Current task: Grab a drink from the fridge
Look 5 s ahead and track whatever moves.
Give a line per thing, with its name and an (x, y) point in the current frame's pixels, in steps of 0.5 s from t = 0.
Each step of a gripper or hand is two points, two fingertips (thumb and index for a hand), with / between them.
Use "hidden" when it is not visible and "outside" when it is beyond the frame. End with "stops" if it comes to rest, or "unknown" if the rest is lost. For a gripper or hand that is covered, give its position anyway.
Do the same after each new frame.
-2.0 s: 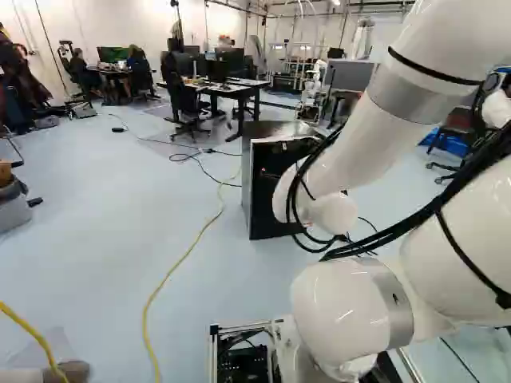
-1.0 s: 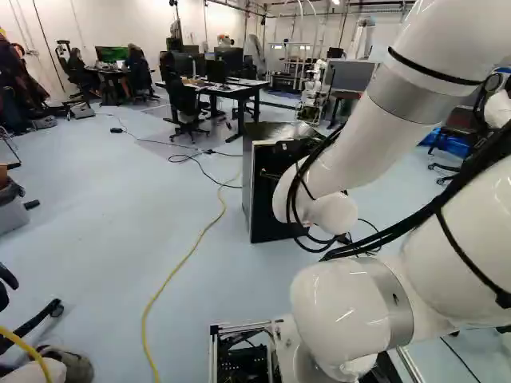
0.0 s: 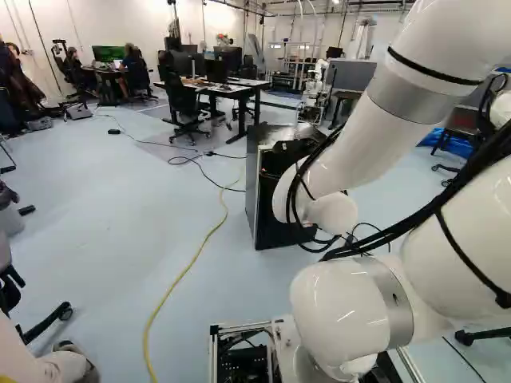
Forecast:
black mini fridge door: (292, 198) (296, 201) (300, 205) (303, 208) stops
robot's right gripper: (264, 172)/(299, 171) (264, 172)/(299, 171) (264, 172)/(299, 171) (264, 172)/(299, 171) (264, 172)/(299, 171) (264, 171)/(299, 171) (262, 169)/(296, 170) (258, 169)/(291, 172) (255, 168)/(287, 172) (255, 166)/(286, 172) (256, 161)/(287, 169)

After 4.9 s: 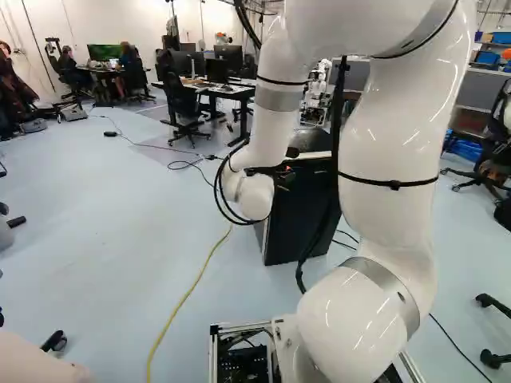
robot's right gripper: (256, 161)/(287, 169) (257, 163)/(287, 171) (257, 164)/(287, 173) (260, 162)/(288, 174) (260, 160)/(287, 173) (265, 163)/(291, 177) (268, 165)/(292, 181) (268, 166)/(293, 180) (269, 166)/(294, 179) (272, 166)/(296, 179) (276, 166)/(301, 180)

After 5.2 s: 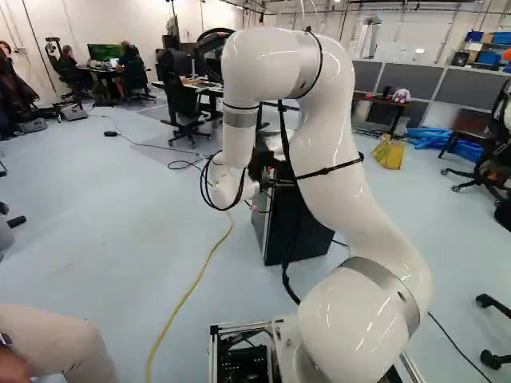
black mini fridge door: (307, 211) (309, 214) (311, 218) (313, 222) (314, 223) (317, 227) (323, 232) (338, 239) (354, 242) (367, 241) (378, 239)
bottle with green label: hidden hidden hidden hidden hidden hidden hidden hidden (339, 238) (346, 238) (358, 238)
robot's right gripper: (278, 167)/(303, 180) (280, 169)/(306, 182) (282, 171)/(308, 184) (287, 175)/(313, 188) (294, 179)/(321, 194) (305, 184)/(333, 199) (321, 190)/(350, 207) (341, 198)/(370, 219) (366, 207)/(390, 233) (387, 211)/(406, 240) (408, 212)/(419, 242)

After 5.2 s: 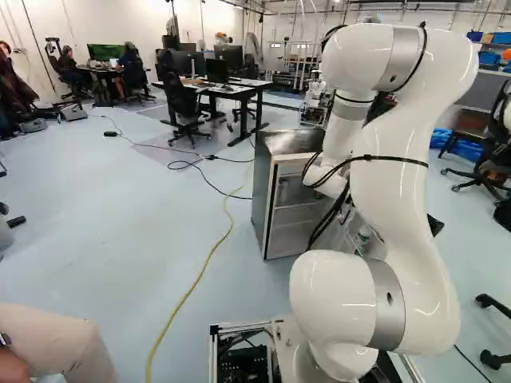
bottle with green label: (363, 239) (372, 239) stops
robot's right gripper: (416, 212)/(424, 242) (436, 213)/(437, 243) (444, 215)/(445, 246) (440, 208)/(459, 240) (426, 200)/(459, 228) (419, 206)/(460, 235) (397, 205)/(444, 230) (367, 197)/(412, 214) (344, 184)/(384, 196) (334, 176)/(369, 185) (327, 174)/(359, 182)

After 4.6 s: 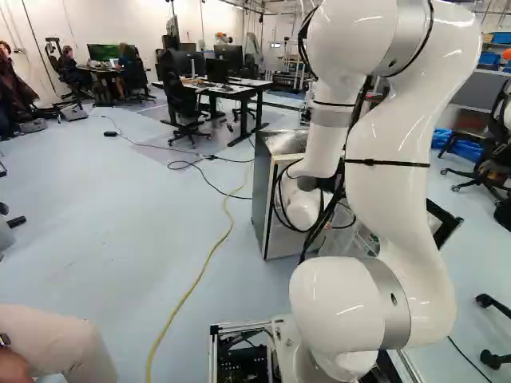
human hand: (29, 381)/(15, 381) (28, 381)/(15, 381) (28, 381)/(14, 381) (29, 381)/(15, 381) (33, 381)/(19, 381) (37, 381)/(22, 381) (65, 381)/(35, 381) (83, 379)/(47, 381) (87, 380)/(51, 381) stops
robot's right gripper: (333, 176)/(368, 185) (326, 174)/(358, 182) (323, 176)/(355, 182) (315, 186)/(346, 190) (305, 194)/(336, 197) (307, 194)/(338, 198) (317, 196)/(349, 202) (330, 196)/(364, 206) (342, 199)/(377, 211) (351, 202)/(386, 217) (356, 205)/(391, 222)

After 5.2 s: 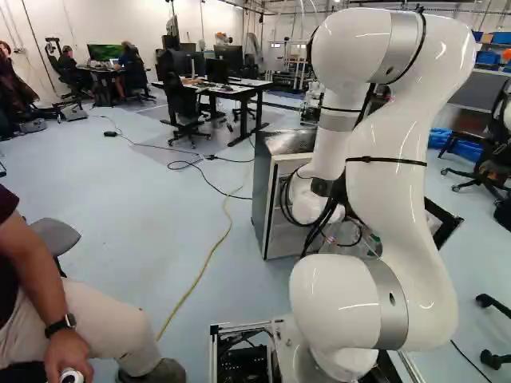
robot's right gripper: (355, 204)/(389, 221) (350, 197)/(382, 213) (351, 194)/(381, 212) (353, 192)/(380, 215) (355, 192)/(382, 215) (355, 192)/(380, 213) (358, 193)/(379, 211) (359, 194)/(378, 210) (359, 194)/(378, 210) (359, 193)/(378, 209) (364, 195)/(383, 211)

